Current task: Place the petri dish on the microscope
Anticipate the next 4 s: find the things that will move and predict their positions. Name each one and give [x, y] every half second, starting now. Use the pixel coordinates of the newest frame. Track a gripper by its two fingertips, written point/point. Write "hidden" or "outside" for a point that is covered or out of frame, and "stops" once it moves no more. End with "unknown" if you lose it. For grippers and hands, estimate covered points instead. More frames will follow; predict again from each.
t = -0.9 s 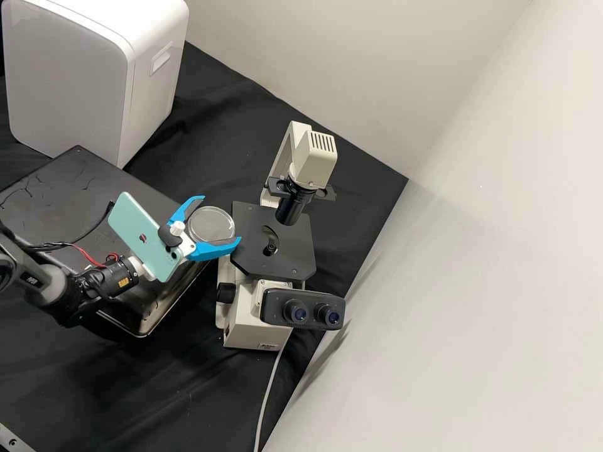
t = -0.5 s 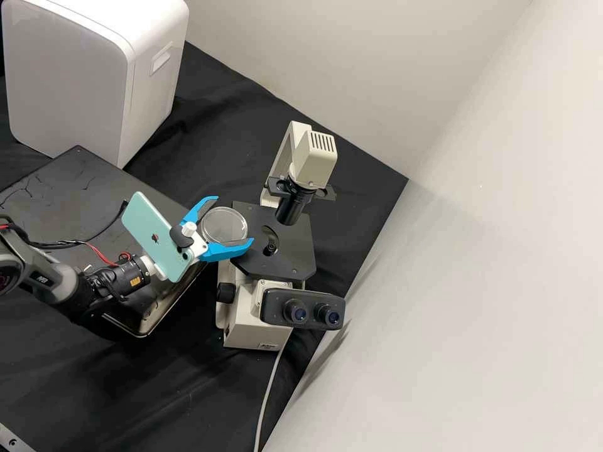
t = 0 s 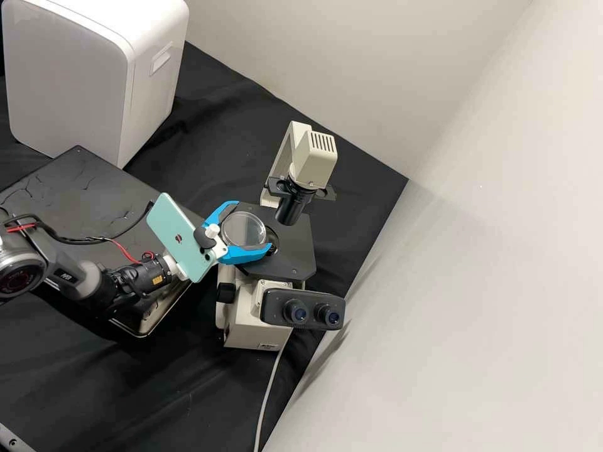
clear petri dish: [243, 231] [252, 229] [260, 228] [266, 227] [265, 229] stops
blue robot gripper: [239, 202]/[272, 244] [247, 200]/[280, 242] [254, 199]/[287, 240] [260, 199]/[293, 239] [258, 198]/[293, 240] [256, 198]/[294, 242] [250, 195]/[295, 247] [249, 195]/[295, 248] [237, 201]/[284, 256]

